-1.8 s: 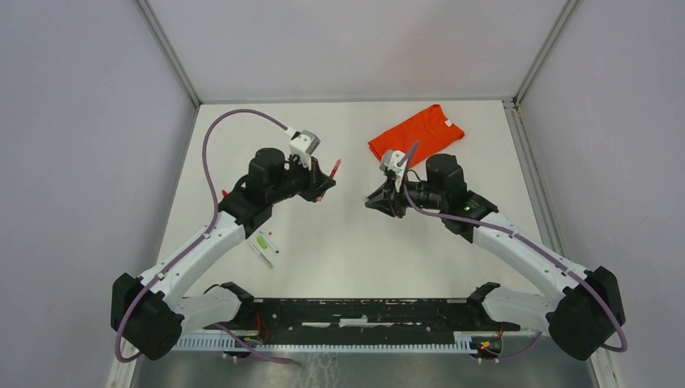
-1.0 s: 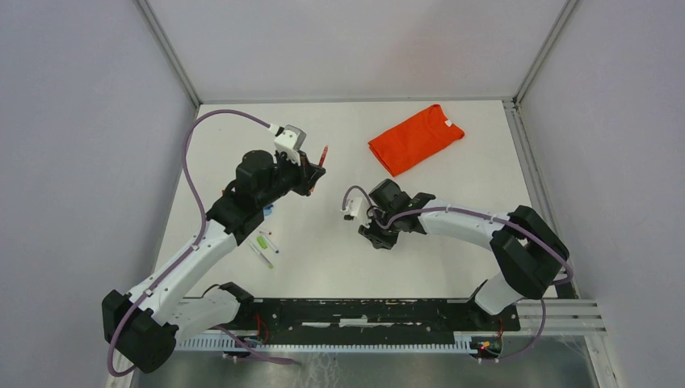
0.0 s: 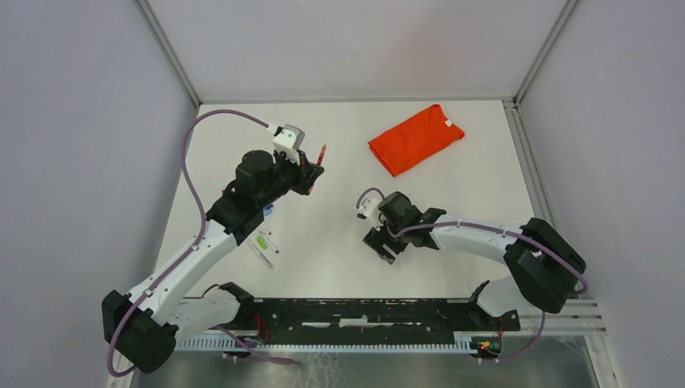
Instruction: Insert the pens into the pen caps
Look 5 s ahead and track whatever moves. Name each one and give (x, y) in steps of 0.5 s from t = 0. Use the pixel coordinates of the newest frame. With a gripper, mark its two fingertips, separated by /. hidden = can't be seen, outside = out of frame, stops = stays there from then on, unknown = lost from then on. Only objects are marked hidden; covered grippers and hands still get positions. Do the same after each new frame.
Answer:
translucent pen cap: hidden hidden (370, 239) (370, 239) (370, 239) (371, 239) (372, 238) (377, 235) (384, 228) (388, 207) (376, 183)
robot's right gripper: (381, 255)/(394, 235) (381, 247)/(395, 229) (382, 239)/(397, 221) (375, 234)/(391, 217) (369, 217)/(386, 208) (364, 235)/(379, 228) (366, 237)/(378, 230) (374, 235)/(374, 235) (385, 231)/(385, 231) (394, 201)/(394, 201) (375, 176)/(375, 176)

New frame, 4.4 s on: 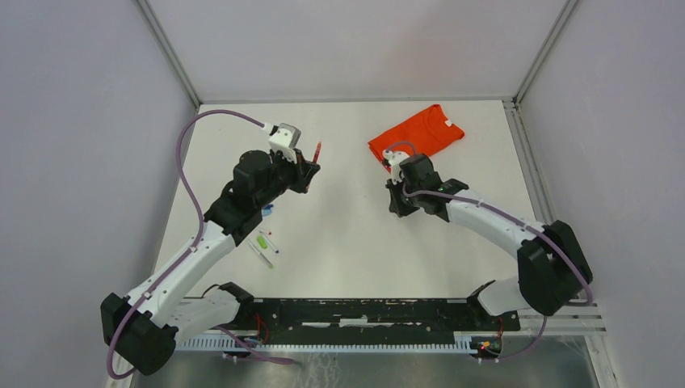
orange pen: (314, 167) (325, 169) (338, 172) (353, 177) (359, 179) (359, 177) (361, 178) (361, 179) (360, 179) (342, 173) (324, 167)
translucent pen cap: (390, 210) (378, 186) (367, 173) (359, 176) (354, 176) (353, 175) (350, 177) hidden hidden hidden (431, 259)
robot's left gripper: (318, 165)/(318, 165) (329, 168)/(329, 168) (349, 173)/(349, 173) (366, 181)/(366, 181) (364, 179)/(364, 179) (364, 178)/(364, 178) (369, 182)/(369, 182) (371, 185)/(371, 185) (368, 183)/(368, 183) (335, 167)/(335, 167) (322, 166)/(322, 166)
robot's right gripper: (393, 207)/(393, 207) (378, 178)/(378, 178) (369, 171)/(369, 171) (358, 177)/(358, 177) (355, 176)/(355, 176) (353, 176)/(354, 174) (351, 181)/(352, 177) (348, 184)/(351, 177) (348, 181)/(348, 181) (379, 179)/(388, 171) (424, 220)/(444, 217)

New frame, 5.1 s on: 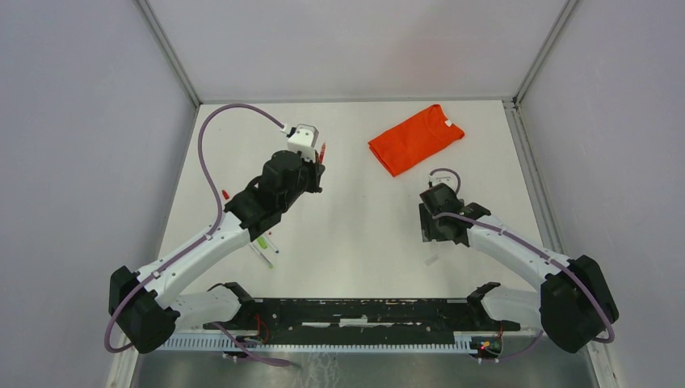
translucent pen cap: (431, 259) (431, 259) (431, 259) (430, 260) (426, 261) (422, 263) (419, 265) (415, 264) (407, 264) (396, 265) (391, 264)
robot's right gripper: (429, 233)/(452, 231) (425, 249)/(446, 251) (427, 250)/(433, 250) (414, 239)/(429, 237) (421, 256)/(444, 258) (417, 254)/(427, 254) (412, 255)/(427, 254) (409, 266)/(428, 263) (398, 271)/(417, 266) (388, 269)/(407, 264) (378, 267)/(397, 260)

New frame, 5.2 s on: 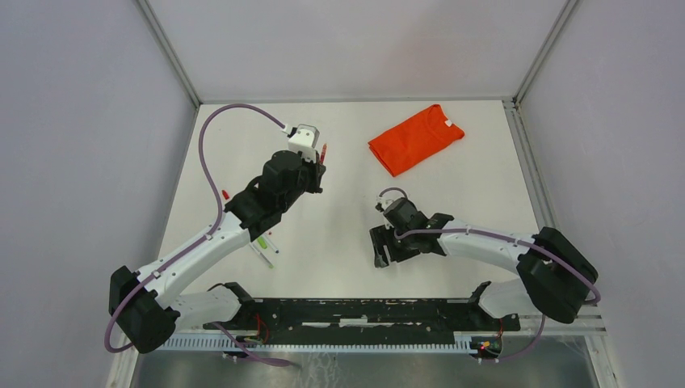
translucent pen cap: (390, 264) (391, 257) (393, 251) (398, 245) (398, 245) (398, 246) (399, 247) (399, 248) (399, 248) (399, 242) (393, 227)
robot's left gripper: (323, 167)/(323, 167) (323, 167)/(323, 167) (323, 167)/(323, 167) (314, 166)/(314, 166) (306, 168)/(306, 168) (310, 169)/(310, 169) (311, 169)/(311, 169) (311, 168)/(311, 168) (311, 168)/(311, 168) (313, 168)/(313, 168) (323, 171)/(323, 171)
robot's right gripper: (376, 264)/(395, 257) (372, 253)/(392, 245) (369, 247)/(389, 238) (398, 218)/(420, 211) (392, 229)/(409, 218) (391, 246)/(402, 235) (397, 249)/(406, 242) (398, 249)/(403, 244) (400, 247)/(400, 247) (401, 240)/(401, 240) (393, 225)/(393, 225)

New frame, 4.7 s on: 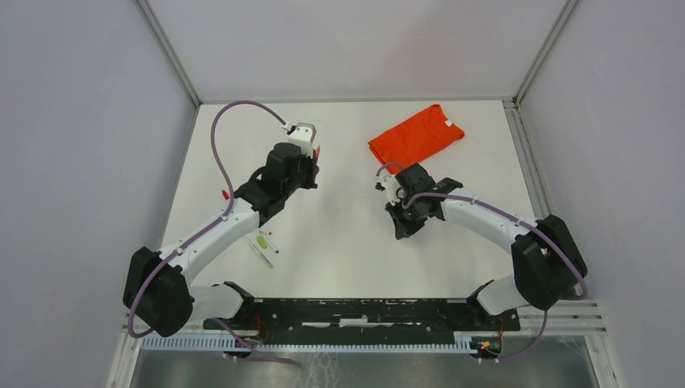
orange pen: (315, 167) (339, 183) (349, 191) (331, 186) (322, 183) (314, 181) (309, 180) (309, 180) (309, 180) (324, 179) (336, 163)
translucent pen cap: (398, 237) (389, 218) (385, 207) (393, 212) (392, 221) (390, 230) (390, 235) (391, 235) (388, 236) (381, 179) (398, 161)
robot's left gripper: (317, 168)/(317, 168) (342, 178)/(342, 178) (359, 192)/(359, 192) (336, 186)/(336, 186) (315, 176)/(315, 176) (312, 180)/(312, 180) (312, 180)/(312, 180) (312, 180)/(312, 180) (312, 181)/(312, 181) (328, 179)/(328, 179) (344, 161)/(344, 161)
robot's right gripper: (398, 235)/(398, 235) (388, 219)/(388, 219) (384, 203)/(384, 203) (395, 210)/(395, 210) (384, 222)/(384, 222) (390, 231)/(391, 230) (390, 232)/(392, 230) (391, 234)/(392, 233) (389, 233)/(390, 232) (383, 183)/(383, 182) (398, 153)/(399, 153)

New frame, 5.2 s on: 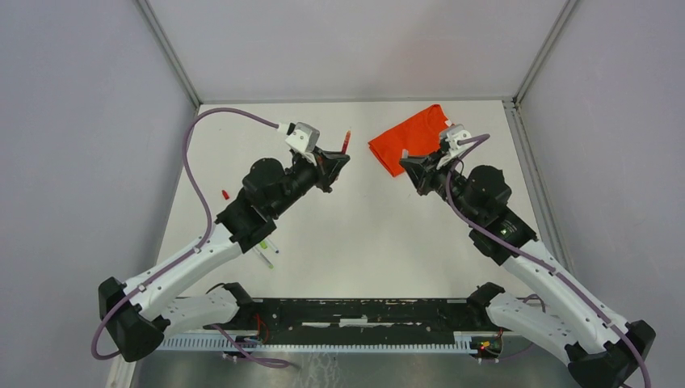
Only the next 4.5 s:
orange pen: (340, 158) (349, 153) (352, 162) (358, 168) (364, 174) (369, 179) stops
translucent pen cap: (405, 155) (415, 153) (418, 151) (419, 143) (415, 138) (410, 134) (400, 138) (397, 145) stops
robot's left gripper: (348, 155)/(348, 155) (357, 152)/(357, 152) (360, 161)/(360, 161) (366, 167)/(366, 167) (374, 176)/(374, 176) (376, 179)/(376, 179) stops
robot's right gripper: (404, 157)/(404, 157) (413, 155)/(414, 154) (416, 153)/(416, 153) (417, 143)/(418, 143) (414, 134)/(415, 134) (404, 136)/(405, 135) (397, 138)/(398, 137) (393, 147)/(394, 147) stops

